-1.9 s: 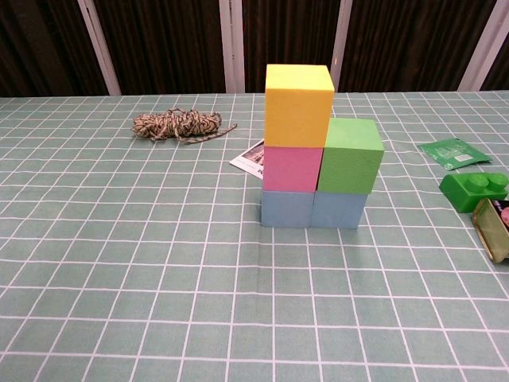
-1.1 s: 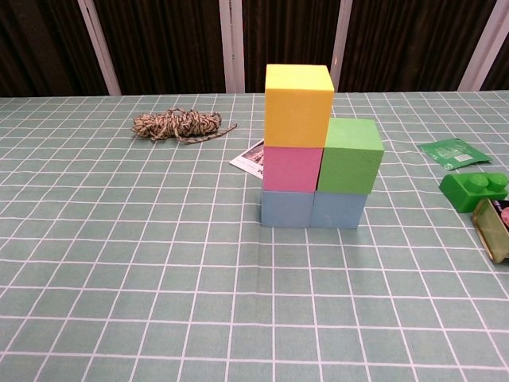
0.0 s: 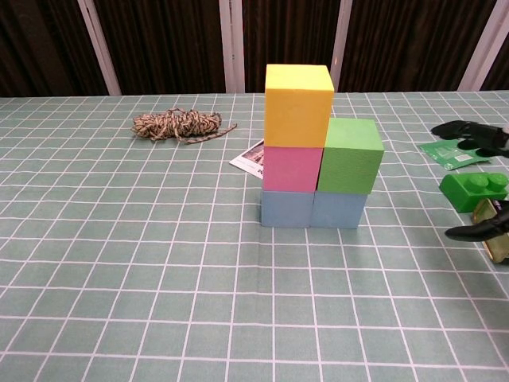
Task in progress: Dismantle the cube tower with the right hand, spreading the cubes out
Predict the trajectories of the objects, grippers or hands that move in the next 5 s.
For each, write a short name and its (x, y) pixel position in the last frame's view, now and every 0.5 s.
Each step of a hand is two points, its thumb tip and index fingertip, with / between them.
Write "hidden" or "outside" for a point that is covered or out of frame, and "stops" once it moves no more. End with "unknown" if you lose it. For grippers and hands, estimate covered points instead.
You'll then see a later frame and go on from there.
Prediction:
green cube: (350, 156) (350, 156) (350, 156) (348, 155) (354, 146) (388, 105) (423, 71) (358, 96) (339, 104) stops
light blue cube: (338, 196) (338, 196) (338, 196) (336, 197) (340, 189) (381, 147) (441, 95) (444, 89) (441, 115) (437, 143) (445, 149)
right five-fingered robot hand: (446, 233)/(432, 131) (371, 235)/(373, 149) (348, 228)/(354, 159) (338, 215)/(352, 154) (336, 198)/(358, 143) (377, 157)/(397, 93) (439, 111)/(438, 34) (449, 110)/(431, 35) (442, 131)/(439, 65) (434, 152)/(444, 98) (449, 142)/(460, 70)

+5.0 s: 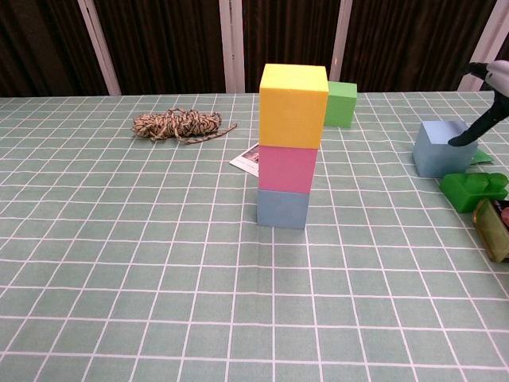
yellow cube: (293, 106) (293, 106) (293, 106) (293, 106) (293, 106) (292, 105) (292, 105) (291, 96) (302, 77) (301, 64) (162, 273)
pink cube: (288, 157) (288, 157) (288, 157) (288, 157) (288, 157) (288, 156) (287, 155) (286, 147) (301, 129) (324, 100) (306, 267)
light blue cube: (283, 196) (283, 196) (283, 196) (283, 196) (283, 196) (283, 196) (283, 195) (282, 188) (298, 169) (341, 131) (320, 139)
right five-fingered robot hand: (449, 142)/(460, 70) (433, 149)/(422, 72) (411, 185)/(401, 95) (360, 214)/(360, 124) (327, 216)/(327, 132) (299, 219)/(301, 142) (288, 218)/(294, 151) (281, 209)/(295, 146) (297, 189)/(310, 124) (346, 154)/(348, 68) (327, 167)/(316, 78)

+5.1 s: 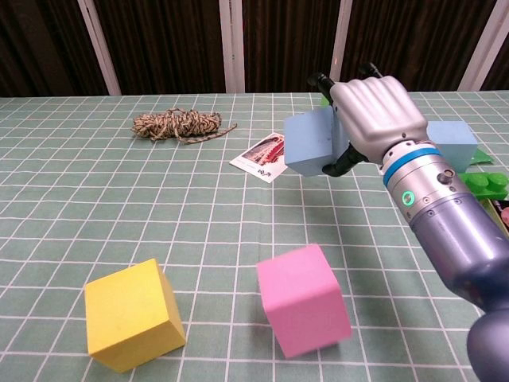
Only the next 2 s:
pink cube: (303, 300) (321, 325) stops
light blue cube: (316, 141) (328, 131) (299, 169) (305, 185) (305, 185)
right five-fingered robot hand: (323, 169)/(309, 80) (331, 156)/(336, 77) (297, 188)/(313, 129) (330, 173)/(332, 95) (495, 117)/(495, 2)

